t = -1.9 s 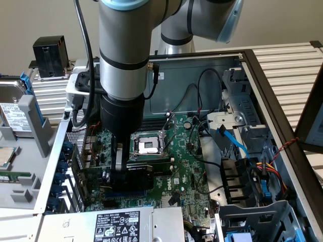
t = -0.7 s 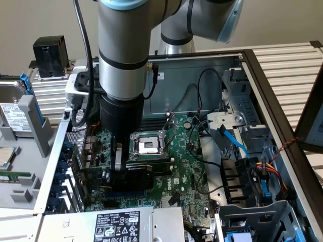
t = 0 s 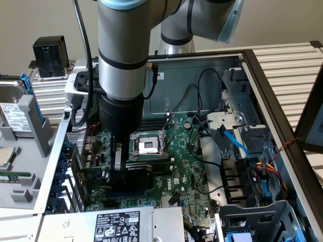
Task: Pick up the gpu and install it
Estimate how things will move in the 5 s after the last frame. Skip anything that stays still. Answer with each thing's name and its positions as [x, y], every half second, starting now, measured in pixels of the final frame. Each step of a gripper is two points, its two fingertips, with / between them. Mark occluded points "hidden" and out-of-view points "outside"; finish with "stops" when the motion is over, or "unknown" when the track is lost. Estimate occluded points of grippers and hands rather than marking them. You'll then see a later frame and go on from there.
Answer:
black graphics card: [121, 179] [120, 178] [121, 177] [122, 176] [123, 175] stops
gripper: [118, 180]/[119, 173] [118, 180]/[118, 173] [118, 179]/[119, 172] [120, 177]/[120, 170] [121, 176]/[122, 169] stops

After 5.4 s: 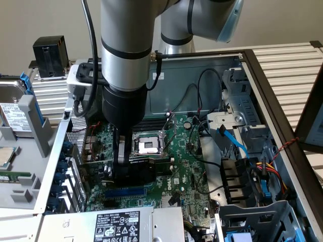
black graphics card: [123, 172] [123, 172] [123, 171] [125, 168] [127, 165] [128, 163] [130, 160] [130, 159] [130, 160] [130, 162] [130, 165]
gripper: [121, 173]/[121, 166] [121, 173]/[121, 166] [121, 172]/[122, 165] [123, 169]/[124, 162] [125, 166]/[126, 158] [127, 162]/[128, 155] [129, 159]/[130, 152] [129, 159]/[129, 152] [129, 159]/[129, 152] [129, 162]/[129, 155] [129, 165]/[129, 158]

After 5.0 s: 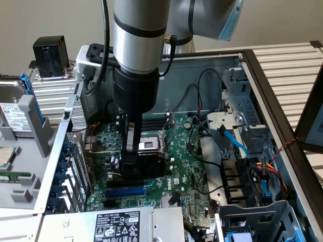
black graphics card: [130, 165] [130, 167] [129, 166] [128, 166] [126, 167] [125, 168] [124, 169] [123, 169] [122, 170] stops
gripper: [129, 165]/[129, 158] [129, 167]/[129, 160] [128, 166]/[128, 159] [126, 166]/[127, 159] [125, 167]/[125, 160] [123, 168]/[124, 161] [122, 169]/[122, 162] [121, 168]/[121, 161] [120, 170]/[121, 162] stops

